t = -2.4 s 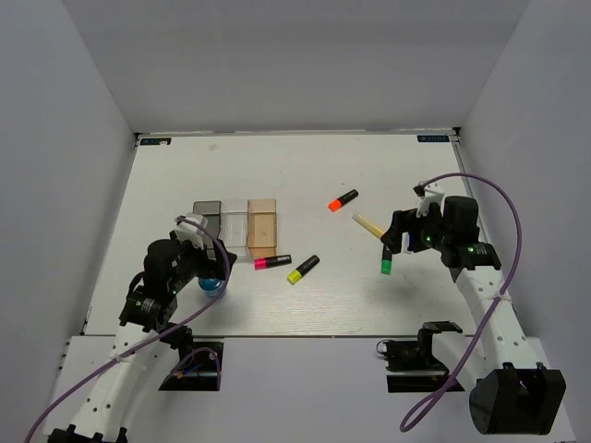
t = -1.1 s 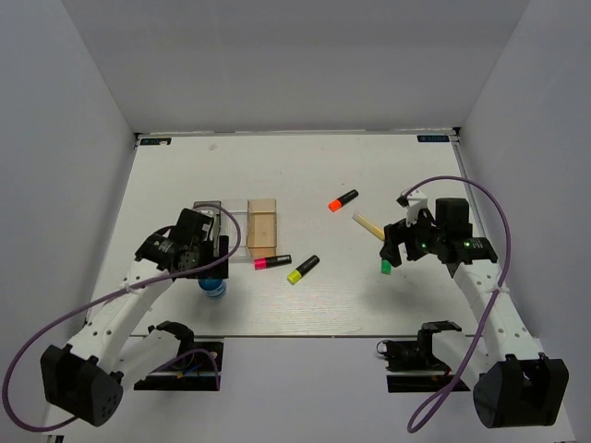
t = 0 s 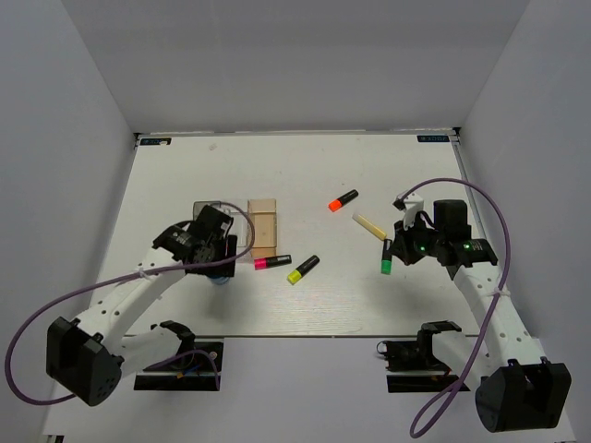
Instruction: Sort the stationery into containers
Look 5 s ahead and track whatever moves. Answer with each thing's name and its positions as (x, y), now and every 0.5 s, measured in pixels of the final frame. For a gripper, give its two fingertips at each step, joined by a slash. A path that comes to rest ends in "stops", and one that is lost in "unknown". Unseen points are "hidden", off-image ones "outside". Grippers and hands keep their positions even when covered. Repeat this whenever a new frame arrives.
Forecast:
blue round jar: (219, 273) (206, 232) (204, 223) (205, 224) (205, 228) stops
yellow-capped black highlighter: (303, 269) (303, 269) (303, 269) (303, 269) (303, 269) (303, 269) (303, 269) (303, 269) (303, 269) (295, 249) (253, 205)
robot's left gripper: (204, 270)/(228, 272) (189, 224)/(214, 223) (190, 221)/(213, 219) (192, 223)/(215, 221) (193, 225)/(216, 223) (192, 226)/(221, 223) (271, 241)/(283, 249) (297, 256)/(311, 271) (306, 264)/(313, 271) (305, 263)/(311, 269) (252, 194)/(261, 194)
robot's right gripper: (389, 249)/(389, 249) (389, 250)/(389, 250) (388, 250)/(388, 250) (388, 250)/(388, 250) (388, 250)/(388, 250) (381, 255)/(395, 246) stops

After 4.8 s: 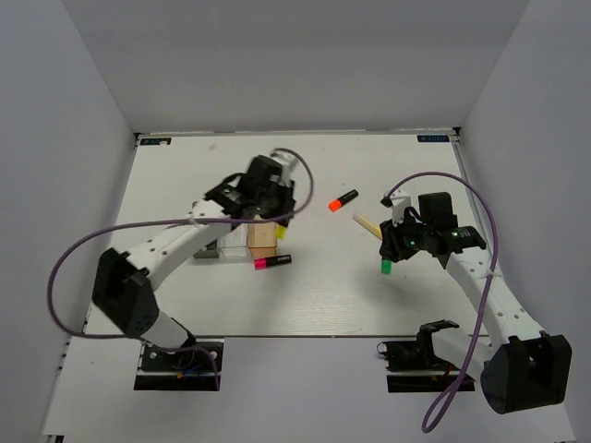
yellow-capped black highlighter: (284, 222) (239, 209) (232, 222) (235, 229) stops
orange-capped black highlighter: (343, 200) (343, 200) (343, 200) (343, 200) (343, 200) (343, 200) (343, 200) (344, 202) (344, 211) (348, 223) (348, 224)
robot's left gripper: (286, 214)/(293, 216) (230, 205)/(238, 205) (221, 209)/(241, 210) (227, 243)/(244, 245) (225, 268)/(244, 273) stops
robot's right gripper: (381, 251)/(389, 246) (378, 253)/(391, 244) (370, 249)/(386, 231) (354, 197)/(349, 177) (352, 203)/(343, 186) (353, 205)/(344, 191) (353, 205)/(346, 196) (353, 208)/(347, 199) (346, 221)/(341, 211) (347, 235)/(343, 224) (346, 231)/(344, 222)

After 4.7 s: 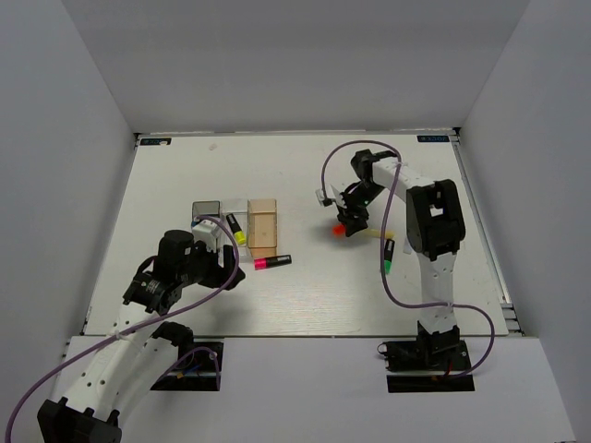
orange-capped black highlighter: (349, 227) (345, 222) (321, 219) (280, 210) (241, 208) (233, 211) (237, 219) (241, 225) stops
robot's left gripper: (223, 268)/(244, 274) (223, 269)/(244, 275) (220, 267)/(242, 273) (201, 260)/(226, 262) (186, 256)/(213, 256) (185, 257)/(212, 256) (199, 258)/(209, 258) (239, 255)/(250, 261) (218, 259)/(237, 266) (189, 255)/(216, 259) (188, 255)/(215, 258)
robot's right gripper: (347, 236)/(343, 223) (345, 226)/(344, 220) (339, 234)/(338, 228) (265, 198)/(268, 193) (232, 209)/(238, 209) (226, 212)/(232, 211) (227, 209)/(233, 208) (282, 193)/(294, 180) (322, 279)/(320, 258) (299, 269)/(297, 248) (287, 262)/(285, 242)

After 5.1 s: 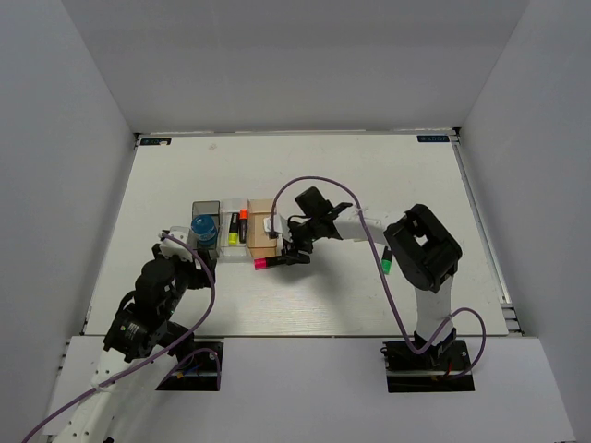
pink-capped black highlighter: (272, 262) (274, 264) (290, 280) (260, 256) (241, 214) (238, 220) (234, 233) stops
robot's left gripper: (187, 255)/(214, 258) (186, 255)/(213, 258) (184, 254)/(212, 257) (182, 254)/(210, 256) (178, 254)/(206, 255) (177, 254)/(205, 255) (177, 254)/(205, 255) (201, 256)/(201, 256) (259, 268)/(265, 271) (304, 256)/(323, 268) (369, 250)/(381, 256)
robot's right gripper: (286, 263)/(283, 244) (282, 265)/(280, 256) (299, 276)/(297, 271) (274, 261)/(274, 255) (248, 217)/(253, 213) (240, 221)/(246, 219) (232, 227)/(242, 223) (298, 223)/(298, 222) (380, 252)/(380, 252) (381, 232)/(408, 224) (421, 210)/(423, 210)

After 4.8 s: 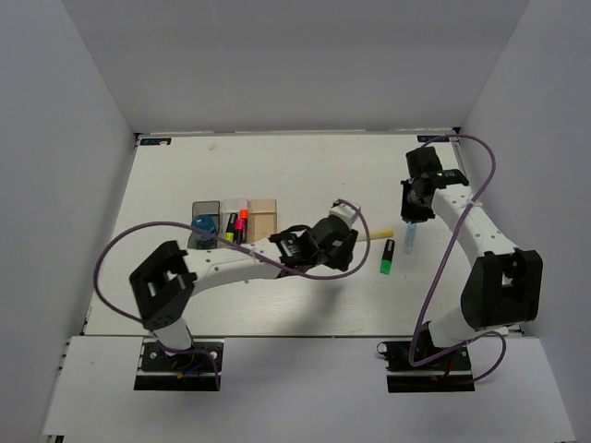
green-capped black highlighter: (387, 257) hidden hidden hidden hidden hidden hidden (231, 230) (230, 231) (230, 231) hidden
robot's left gripper: (339, 251)/(352, 257) (381, 255)/(394, 261) (382, 252)/(397, 258) (382, 253)/(392, 257) (348, 258)/(356, 262) (287, 218)/(297, 219) (227, 219)/(236, 218) (223, 220)/(241, 218) (310, 215)/(327, 226) (364, 234)/(375, 247) (369, 223)/(379, 239)
robot's right gripper: (409, 220)/(411, 220) (430, 205)/(433, 206) (431, 207)/(435, 209) (434, 207)/(437, 208) (425, 204)/(441, 213) (410, 212)/(425, 219) (400, 219)/(402, 219) (395, 223)/(409, 226) (399, 228)/(411, 227) (407, 228)/(420, 227) (410, 225)/(422, 225)

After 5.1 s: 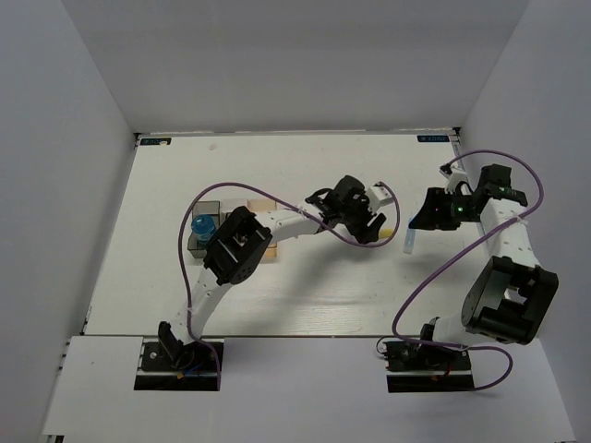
pale yellow stick: (373, 235) (373, 235) (360, 240) hidden hidden hidden (258, 228) stops
light blue stick: (410, 235) (410, 235) (410, 235) (410, 235) (410, 235) (410, 235) (410, 235) (410, 235) (410, 235) (377, 230) (327, 223)
robot's left gripper: (368, 224)/(378, 239) (365, 231)/(371, 241) (357, 238)/(358, 240) (289, 191)/(291, 192) (262, 212)/(264, 212) (247, 221)/(267, 222) (249, 211)/(268, 214) (200, 260)/(231, 266) (195, 265)/(226, 270) (192, 265)/(223, 269) (186, 264)/(218, 267)
robot's right gripper: (410, 225)/(422, 225) (413, 223)/(425, 224) (414, 222)/(427, 224) (419, 222)/(419, 222) (415, 225)/(417, 225) (405, 224)/(422, 227) (415, 232)/(422, 232) (408, 238)/(421, 238) (410, 241)/(417, 241) (392, 241)/(397, 241) (289, 211)/(292, 209)

